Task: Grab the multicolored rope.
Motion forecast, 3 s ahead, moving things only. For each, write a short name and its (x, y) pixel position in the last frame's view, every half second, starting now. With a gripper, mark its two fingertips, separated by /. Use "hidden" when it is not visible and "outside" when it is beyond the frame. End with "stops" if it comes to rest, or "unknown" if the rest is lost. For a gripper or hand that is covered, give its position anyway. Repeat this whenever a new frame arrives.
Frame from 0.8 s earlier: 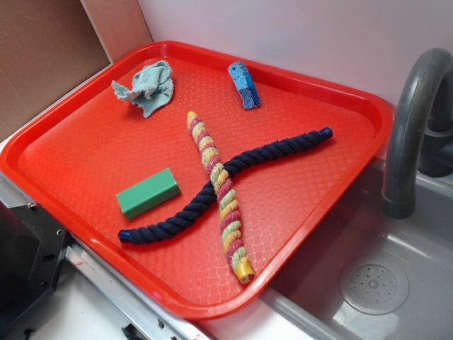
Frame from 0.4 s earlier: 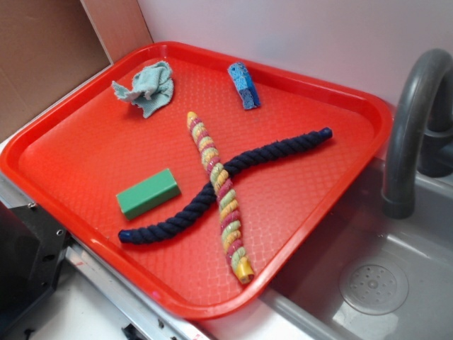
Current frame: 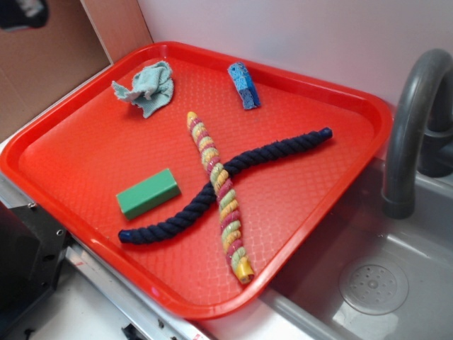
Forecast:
multicolored twisted rope: (224, 196) (224, 196) (224, 196) (224, 196) (219, 193) (213, 188) (209, 186)
robot's right gripper: outside/(23, 18) (65, 73)/(126, 40) (146, 103)/(201, 74) (188, 143)/(240, 121) (212, 151)/(246, 136) (216, 151)/(239, 142) (178, 94)/(201, 91)

